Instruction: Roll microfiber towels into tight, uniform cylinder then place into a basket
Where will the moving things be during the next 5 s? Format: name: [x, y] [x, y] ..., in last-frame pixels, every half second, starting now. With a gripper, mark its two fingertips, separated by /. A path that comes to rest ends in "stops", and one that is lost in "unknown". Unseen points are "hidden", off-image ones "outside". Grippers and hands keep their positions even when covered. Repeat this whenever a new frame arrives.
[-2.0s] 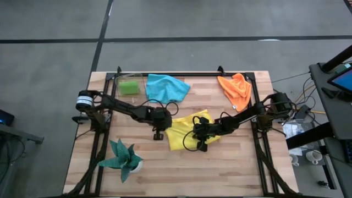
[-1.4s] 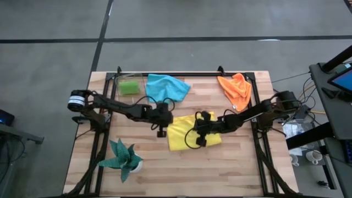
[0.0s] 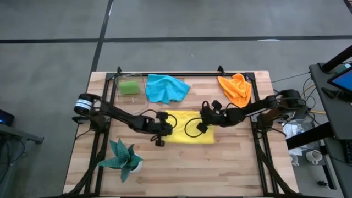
yellow microfiber towel: [189, 127] [188, 127] [188, 127] [188, 127] [188, 127] [188, 127] [188, 128] [188, 136] [188, 134] [188, 132] [188, 131]
robot's left gripper: [170, 130]/[170, 130] [165, 134]/[165, 134] [166, 138]/[165, 144] [165, 140]/[163, 147] [164, 140]/[163, 145] [163, 141]/[163, 141] [163, 141]/[163, 141] [160, 150]/[160, 150] [164, 138]/[164, 138] [165, 127]/[165, 127] [166, 127]/[166, 127]
robot's right gripper: [200, 114]/[200, 114] [203, 124]/[203, 124] [204, 130]/[205, 125] [203, 131]/[205, 125] [204, 136]/[205, 130] [210, 147]/[209, 141] [210, 146]/[210, 142] [211, 152]/[211, 152] [212, 142]/[212, 142] [212, 135]/[212, 135] [212, 133]/[212, 133]

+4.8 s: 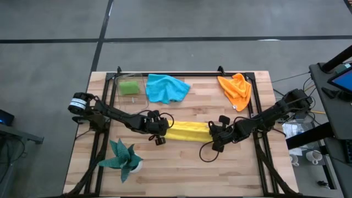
yellow microfiber towel: [188, 131] [188, 131] [188, 131] [188, 131] [188, 131] [189, 132] [189, 132] [189, 132] [189, 136] stops
robot's left gripper: [166, 128]/[166, 128] [165, 123]/[166, 126] [167, 119]/[168, 126] [168, 130]/[168, 137] [167, 135]/[166, 141] [166, 138]/[166, 144] [166, 138]/[165, 144] [166, 138]/[165, 144] [164, 145]/[164, 145] [162, 144]/[162, 144] [164, 139]/[164, 139]
robot's right gripper: [212, 133]/[212, 133] [211, 131]/[212, 128] [212, 129]/[214, 122] [208, 141]/[210, 134] [209, 141]/[210, 134] [211, 145]/[211, 137] [210, 145]/[211, 138] [213, 143]/[213, 138] [213, 141]/[213, 141] [213, 145]/[213, 145] [214, 142]/[214, 142]

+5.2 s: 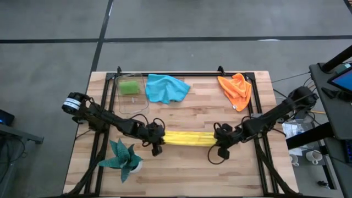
yellow microfiber towel: [190, 139] [190, 135] [190, 131] stops
robot's left gripper: [164, 143]/[164, 143] [166, 132]/[166, 132] [164, 134]/[164, 134] [162, 133]/[163, 136] [169, 129]/[169, 134] [179, 130]/[179, 130] [175, 130]/[175, 130] [180, 133]/[180, 133] stops
robot's right gripper: [216, 145]/[216, 145] [214, 140]/[214, 140] [214, 140]/[214, 140] [214, 139]/[214, 138] [213, 138]/[215, 131] [211, 131]/[213, 126] [213, 127]/[215, 123] [217, 128]/[223, 123] [214, 131]/[221, 127] [212, 131]/[219, 128] [215, 130]/[218, 129]

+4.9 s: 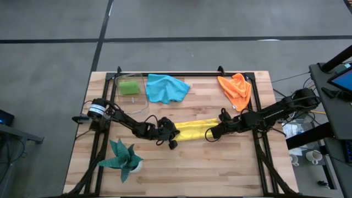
yellow microfiber towel: [191, 130] [191, 130] [190, 130] [189, 130] [188, 129] [187, 129] [186, 128] [186, 128] stops
robot's left gripper: [180, 132]/[180, 132] [185, 126]/[185, 126] [201, 131]/[201, 131] [204, 131]/[204, 131] [204, 129]/[204, 129] [204, 129]/[204, 129] [204, 129]/[204, 129] [198, 128]/[198, 128] [195, 129]/[195, 129] stops
robot's right gripper: [215, 130]/[218, 129] [216, 129]/[216, 129] [213, 128]/[213, 128] [211, 129]/[211, 129] [207, 126]/[207, 126] [200, 124]/[200, 124] [200, 124]/[200, 124] [200, 124]/[200, 124] [199, 125]/[199, 125] [195, 127]/[195, 127] [196, 128]/[196, 128]

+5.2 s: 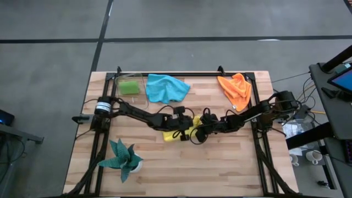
robot's left gripper: [192, 121]/[192, 121] [199, 113]/[199, 113] [204, 115]/[204, 115] [203, 116]/[203, 116] [199, 117]/[199, 117] [192, 120]/[192, 120] [198, 118]/[198, 118] [199, 121]/[199, 121] [200, 120]/[200, 120] [195, 119]/[195, 119] [193, 121]/[193, 121]

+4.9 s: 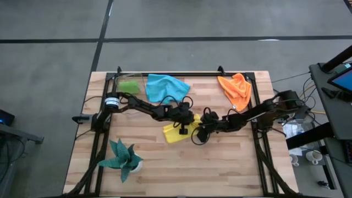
robot's right gripper: [196, 128]/[198, 125] [203, 119]/[206, 116] [199, 123]/[199, 123] [196, 128]/[196, 128] [197, 129]/[197, 129] [197, 130]/[197, 130] [197, 130]/[197, 130] [197, 130]/[197, 130] [206, 129]/[209, 127] [200, 130]/[206, 128] [199, 130]/[203, 129]

